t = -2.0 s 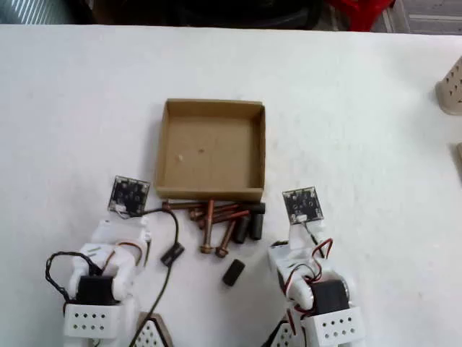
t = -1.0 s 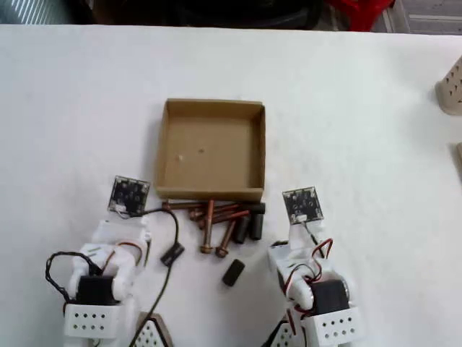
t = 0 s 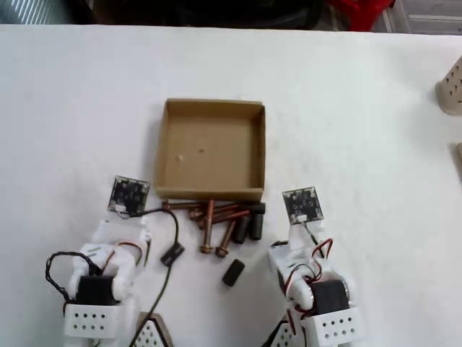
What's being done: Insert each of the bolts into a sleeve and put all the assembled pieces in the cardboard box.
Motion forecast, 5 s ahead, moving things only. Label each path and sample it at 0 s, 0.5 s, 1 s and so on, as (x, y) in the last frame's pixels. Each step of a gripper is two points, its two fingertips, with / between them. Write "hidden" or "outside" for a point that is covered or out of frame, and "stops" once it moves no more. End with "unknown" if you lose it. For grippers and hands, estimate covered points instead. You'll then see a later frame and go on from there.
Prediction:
left gripper: (133, 230)/(139, 231) (133, 230)/(139, 231) (133, 239)/(139, 240) (130, 221)/(136, 222) (127, 203)/(133, 204) (128, 212)/(135, 213) (133, 226)/(139, 226) (133, 224)/(139, 224) (132, 222)/(140, 222) (132, 220)/(140, 220) (140, 221)/(148, 222)
right gripper: (286, 244)/(292, 242) (286, 244)/(292, 242) (286, 244)/(292, 242) (286, 241)/(293, 239) (287, 238)/(293, 236) (285, 211)/(293, 211) (286, 207)/(306, 202) (260, 223)/(280, 215) (253, 227)/(275, 220) (247, 230)/(270, 226) (248, 230)/(267, 225)

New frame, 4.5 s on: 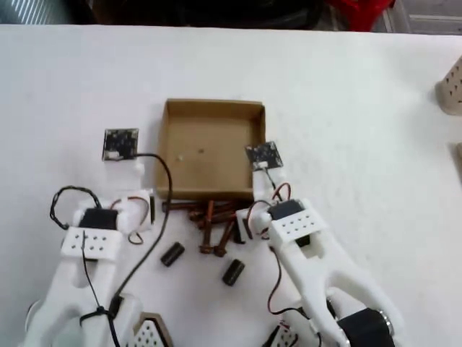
copper bolt: (208, 227) (208, 227) (208, 227) (208, 227) hidden hidden hidden hidden hidden hidden (118, 187)
left gripper: (132, 220)/(140, 220) (140, 221)/(148, 222) (147, 222)/(157, 224) (159, 224)/(174, 227) (179, 228)/(204, 232) (197, 231)/(227, 236) (199, 230)/(214, 235) (182, 227)/(189, 232) (120, 216)/(125, 222) (116, 202)/(120, 209) (113, 187)/(115, 195)
right gripper: (247, 230)/(270, 226) (248, 230)/(267, 225) (249, 231)/(264, 225) (256, 231)/(269, 225) (273, 230)/(285, 225) (287, 230)/(299, 226) stops

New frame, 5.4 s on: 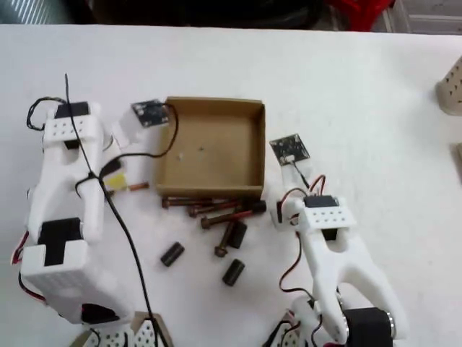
copper bolt: (124, 189) (124, 189) (124, 187) (125, 176) (129, 168) (130, 166) (130, 166) (129, 166) (127, 165) (126, 168) (130, 174)
left gripper: (107, 176)/(115, 189) (102, 182)/(113, 195) (109, 191)/(115, 203) (111, 172)/(111, 184) (119, 159)/(116, 171) (117, 159)/(129, 167) (116, 165)/(134, 158) (116, 164)/(130, 156) (115, 162)/(125, 156) (116, 160)/(124, 156) (124, 162)/(132, 160)

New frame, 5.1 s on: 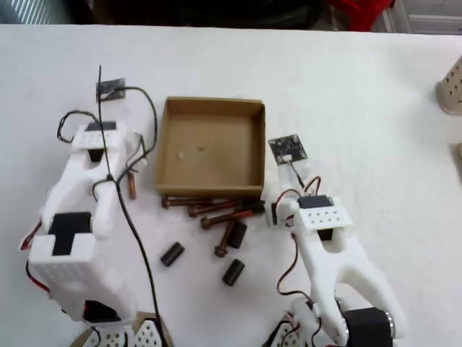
copper bolt: (131, 175) (131, 173) (132, 171) (134, 169) (130, 181) (151, 135) (163, 114) (164, 103) (190, 120) (202, 124) (203, 132)
black sleeve: hidden (254, 179) (236, 177) (207, 173) (202, 169) (202, 167) (202, 164) (200, 162) (201, 163) hidden hidden
left gripper: (126, 162)/(134, 161) (126, 160)/(135, 159) (128, 158)/(136, 157) (130, 156)/(138, 156) (126, 169)/(135, 169) (147, 129)/(157, 132) (157, 111)/(171, 114) (157, 101)/(174, 104) (182, 116)/(199, 121) (195, 120)/(211, 125) (196, 129)/(211, 134)
right gripper: (282, 226)/(294, 222) (257, 193)/(271, 189) (230, 179)/(244, 174) (200, 177)/(214, 171) (195, 172)/(209, 166) (195, 170)/(209, 164) (194, 168)/(209, 162) stops

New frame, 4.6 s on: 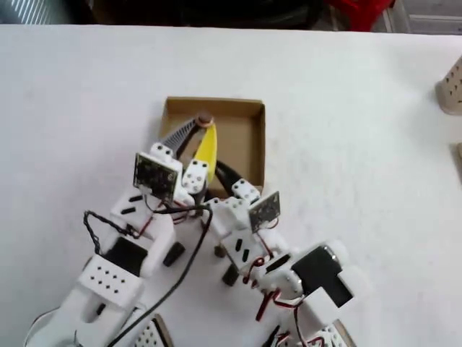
copper bolt: (204, 124) (203, 134) (203, 145) (204, 153) (203, 157) (209, 158) (223, 149) (245, 144) (245, 140) (245, 145) (247, 149)
black sleeve: hidden hidden (201, 164) (202, 163) (203, 163) (209, 162) (223, 153) (245, 146) (245, 135) hidden hidden
left gripper: (196, 120)/(212, 125) (196, 132)/(211, 136) (196, 143)/(215, 149) (190, 142)/(233, 154) (179, 132)/(236, 146) (128, 125)/(148, 124) (94, 166)/(104, 163) (102, 203)/(109, 202) (112, 218)/(119, 218) stops
right gripper: (194, 166)/(209, 160) (194, 166)/(209, 160) (194, 166)/(209, 160) (194, 166)/(210, 160) (195, 166)/(210, 160) (201, 164)/(216, 159) (216, 154)/(232, 150) (237, 147)/(254, 144) (238, 138)/(252, 134) (238, 140)/(251, 136) (242, 153)/(256, 149)

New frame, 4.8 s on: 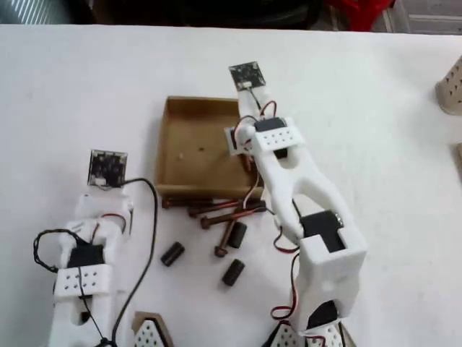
right gripper: (238, 142)/(251, 139) (249, 170)/(262, 164) (259, 197)/(273, 188) (269, 224)/(284, 213) (261, 241)/(267, 225) (248, 268)/(244, 251) (241, 279)/(230, 264) (240, 278)/(228, 266) (236, 271)/(228, 260) (262, 250)/(262, 243) (295, 227)/(305, 223)

